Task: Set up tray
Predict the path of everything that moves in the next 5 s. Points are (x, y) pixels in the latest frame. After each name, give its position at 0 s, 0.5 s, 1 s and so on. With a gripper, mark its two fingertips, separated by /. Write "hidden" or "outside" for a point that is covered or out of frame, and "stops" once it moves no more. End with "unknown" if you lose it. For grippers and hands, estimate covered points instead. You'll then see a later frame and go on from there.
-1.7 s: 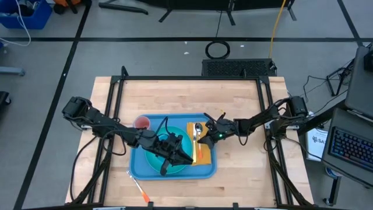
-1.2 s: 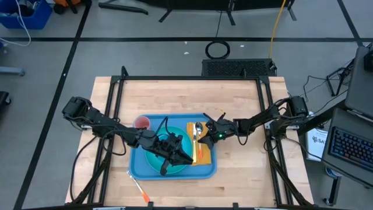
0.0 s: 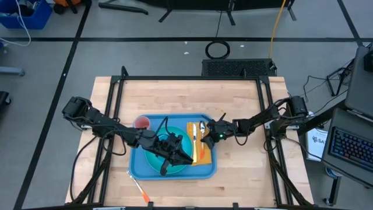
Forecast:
orange-handled spoon: (202, 139) (200, 140) (199, 140) (196, 141) (196, 141) (196, 142) (196, 144) (195, 145) (195, 146) (196, 149) (196, 149)
robot's right gripper: (201, 140)/(201, 139) (198, 140)/(198, 140) (197, 141)/(197, 141) (196, 142)/(196, 142) (196, 143)/(196, 142) (196, 146)/(197, 145) (195, 147)/(196, 146) (195, 148)/(196, 146) (199, 148)/(200, 148) (196, 148)/(196, 148) (195, 149)/(195, 149)

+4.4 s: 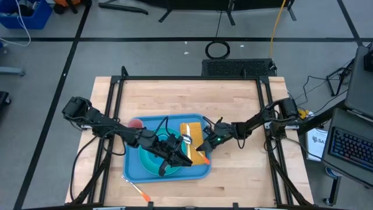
orange-handled spoon: (196, 149) (196, 149) (195, 148) (192, 143) (190, 138) (193, 139) (196, 140) stops
robot's left gripper: (192, 163)/(191, 165) (192, 163)/(191, 165) (192, 164)/(191, 166) (192, 165)/(191, 167) (194, 156)/(193, 159) (193, 154)/(193, 157) (194, 154)/(193, 156) (193, 154)/(193, 156) (193, 154)/(193, 157) (191, 154)/(191, 156) (186, 156)/(185, 158)
robot's right gripper: (197, 149)/(197, 148) (196, 149)/(196, 149) (195, 147)/(195, 147) (193, 142)/(193, 142) (188, 139)/(188, 139) (196, 141)/(196, 141) (197, 139)/(198, 140) (192, 143)/(194, 144) (201, 141)/(203, 139) (201, 140)/(202, 139) (200, 143)/(200, 143)

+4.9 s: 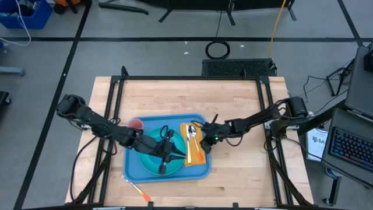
orange-handled spoon: (196, 143) (196, 143) (196, 143) (196, 143) (196, 143) (191, 146) stops
robot's right gripper: (199, 143)/(199, 143) (197, 144)/(197, 144) (199, 145)/(199, 145) (198, 147)/(198, 147) (198, 146)/(198, 146) (193, 149)/(193, 149) (191, 149)/(191, 149) (193, 149)/(193, 149) (191, 149)/(191, 149) (189, 151)/(189, 151) (192, 150)/(192, 150)

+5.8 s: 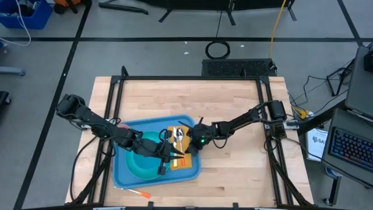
blue tray: (156, 151) (157, 151) (158, 151) (158, 151) (159, 151) (163, 151) (169, 151) (177, 151) (183, 152) (185, 153) (186, 153)
teal plate: (148, 156) (149, 156) (149, 156) (150, 156) (151, 156) (155, 155) (161, 155) (168, 155) (175, 156) (178, 157) (179, 157)
pink cup: (122, 132) (123, 132) (123, 132) (124, 132) (125, 132) (128, 133) (134, 133) (142, 134) (149, 134) (152, 135) (153, 135)
orange napkin: (180, 148) (180, 147) (181, 147) (182, 147) (183, 147) (185, 146) (192, 146) (200, 146) (207, 147) (209, 148) (210, 148)
yellow-handled knife: (175, 147) (175, 147) (176, 147) (177, 146) (178, 146) (181, 145) (187, 145) (195, 146) (202, 147) (205, 147) (205, 148)
orange-handled spoon: (181, 146) (182, 147) (182, 147) (183, 147) (184, 147) (187, 145) (193, 145) (201, 146) (208, 147) (211, 147) (212, 148)
robot's right gripper: (185, 153)/(185, 153) (185, 149)/(185, 149) (196, 145)/(196, 145) (196, 143)/(196, 143) (192, 140)/(192, 140) (203, 137)/(203, 137) (209, 137)/(209, 137) (217, 138)/(217, 138) (221, 141)/(221, 141) (218, 135)/(218, 135) (197, 140)/(197, 140)

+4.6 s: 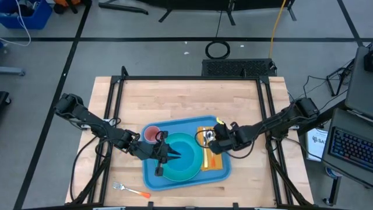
robot's left gripper: (181, 155)/(181, 157) (177, 156)/(176, 159) (159, 168)/(159, 171) (143, 182)/(142, 185) (135, 183)/(134, 187) (135, 180)/(134, 183) (135, 182)/(135, 182) (130, 185)/(130, 186) (127, 188)/(127, 189) (130, 190)/(129, 193) (129, 187)/(129, 194)
robot's right gripper: (217, 134)/(217, 134) (193, 144)/(193, 144) (180, 159)/(180, 159) (163, 174)/(163, 174) (156, 181)/(155, 177) (156, 186)/(155, 181) (165, 184)/(164, 179) (166, 184)/(166, 179) (163, 186)/(162, 181) stops

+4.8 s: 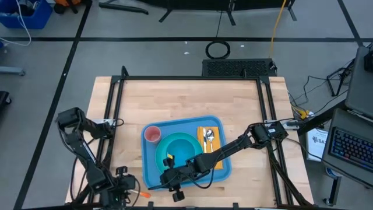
orange-handled fork: (132, 190) (132, 190) (122, 185) (126, 185) (129, 182) (127, 179) (129, 173) (137, 164) (145, 154) (154, 148) (163, 144)
robot's left gripper: (130, 187)/(130, 195) (130, 187)/(129, 193) (130, 187)/(130, 188) (129, 186)/(129, 186) (128, 180)/(127, 180) (122, 181)/(122, 181) (125, 171)/(125, 171) (134, 162)/(134, 162) (142, 151)/(142, 151) (152, 144)/(152, 144) (160, 141)/(160, 141)
robot's right gripper: (162, 187)/(161, 183) (162, 187)/(161, 183) (162, 187)/(161, 183) (162, 187)/(161, 183) (162, 187)/(161, 183) (162, 187)/(161, 182) (162, 185)/(161, 181) (164, 185)/(163, 180) (176, 166)/(176, 161) (183, 159)/(182, 151) (181, 156)/(180, 147)

